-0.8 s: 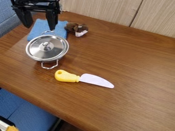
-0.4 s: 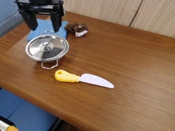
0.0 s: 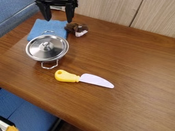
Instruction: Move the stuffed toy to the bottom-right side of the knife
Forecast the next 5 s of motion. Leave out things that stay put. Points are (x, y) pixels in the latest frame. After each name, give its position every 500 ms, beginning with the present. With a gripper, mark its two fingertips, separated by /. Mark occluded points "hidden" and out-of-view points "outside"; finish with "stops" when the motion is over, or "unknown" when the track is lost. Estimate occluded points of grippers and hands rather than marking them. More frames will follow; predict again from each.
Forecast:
brown and white stuffed toy: (77, 29) (78, 29) (80, 29) (82, 29) (79, 22) (78, 20) (84, 40) (88, 64) (92, 79) (96, 83) (97, 80)
black robot gripper: (48, 21)/(69, 22) (60, 26)/(79, 29) (70, 30)/(83, 33) (77, 32)/(83, 34) (75, 26)/(80, 27) (73, 24)/(79, 25) (77, 46)/(85, 49) (78, 70)/(86, 74) (81, 85)/(89, 89) (81, 78)/(95, 85) (76, 56)/(98, 64)

